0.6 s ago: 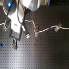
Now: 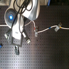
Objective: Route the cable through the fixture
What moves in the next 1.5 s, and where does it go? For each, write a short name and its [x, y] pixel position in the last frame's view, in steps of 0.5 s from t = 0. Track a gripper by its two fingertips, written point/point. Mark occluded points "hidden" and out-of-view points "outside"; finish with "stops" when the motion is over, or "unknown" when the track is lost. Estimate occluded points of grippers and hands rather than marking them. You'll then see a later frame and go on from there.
white cable with colored bands: [34, 27] [34, 27] [33, 27] [33, 28]
robot's right gripper: [23, 26]/[23, 25] [20, 25]/[20, 25] [18, 25]/[17, 25] [15, 26]/[15, 25]

